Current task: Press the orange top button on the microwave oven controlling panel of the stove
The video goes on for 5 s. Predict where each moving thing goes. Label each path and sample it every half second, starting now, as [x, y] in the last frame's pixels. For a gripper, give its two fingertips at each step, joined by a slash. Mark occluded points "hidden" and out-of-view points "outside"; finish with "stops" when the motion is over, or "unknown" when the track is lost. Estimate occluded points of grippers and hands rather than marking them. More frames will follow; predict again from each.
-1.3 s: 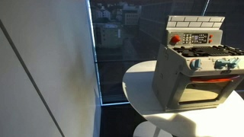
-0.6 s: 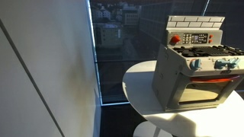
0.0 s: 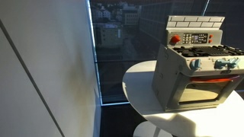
black robot gripper: outside outside outside outside outside [239, 34]/[242, 38] [238, 34]/[242, 38] [232, 35]/[242, 39] [224, 36]/[242, 40] [219, 36]/[240, 40] [216, 36]/[236, 40]

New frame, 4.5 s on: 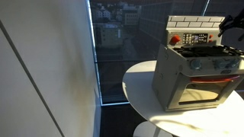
black robot gripper: [219, 36]/[239, 40] [216, 36]/[236, 40] [214, 37]/[233, 41] [212, 37]/[232, 41] [212, 37]/[231, 41] [212, 37]/[230, 41] [212, 37]/[231, 41] [214, 39]/[233, 44] [222, 39]/[240, 44] outside outside

